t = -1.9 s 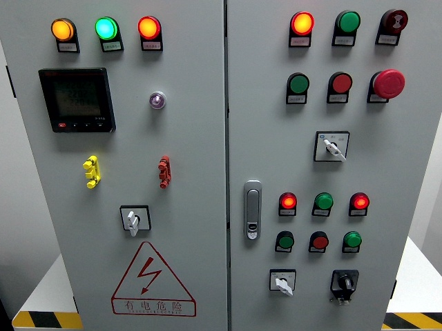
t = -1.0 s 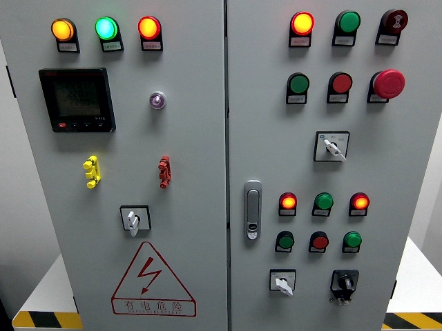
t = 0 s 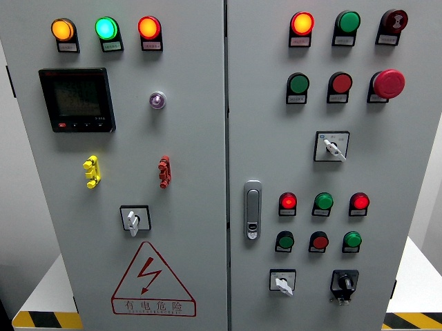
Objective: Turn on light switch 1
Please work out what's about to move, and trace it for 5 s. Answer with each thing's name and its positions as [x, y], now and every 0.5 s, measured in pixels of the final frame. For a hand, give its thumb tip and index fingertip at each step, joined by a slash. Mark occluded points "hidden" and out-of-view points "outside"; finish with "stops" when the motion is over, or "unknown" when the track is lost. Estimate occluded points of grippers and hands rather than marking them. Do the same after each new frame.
grey robot hand: outside outside outside outside outside [126, 324]/[131, 320] [133, 291]/[134, 290] [135, 253]/[130, 256] [132, 236]/[125, 242] [133, 230]/[125, 236] [135, 227]/[127, 233]

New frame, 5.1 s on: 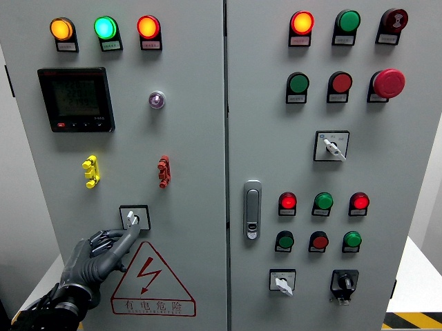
grey robot hand: [136, 226]/[128, 233] [138, 221]/[129, 228] [139, 218]/[128, 226] [137, 220]/[128, 228] [138, 216]/[128, 226] stops

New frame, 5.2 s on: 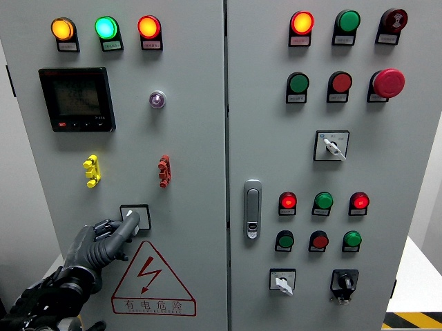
grey robot hand: [136, 214]/[129, 225] [134, 213]/[129, 226] [133, 213]/[129, 226] [130, 213]/[130, 228] [128, 213]/[130, 228] [129, 213]/[130, 228] [134, 212]/[130, 228] [139, 213]/[128, 229] [140, 222]/[128, 235] [140, 251]/[129, 261] [140, 275]/[130, 284]

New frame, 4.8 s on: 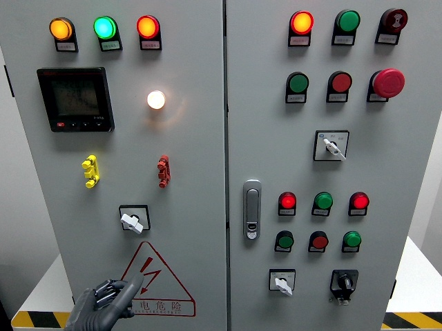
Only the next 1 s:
robot's left hand: [128, 291] outside outside

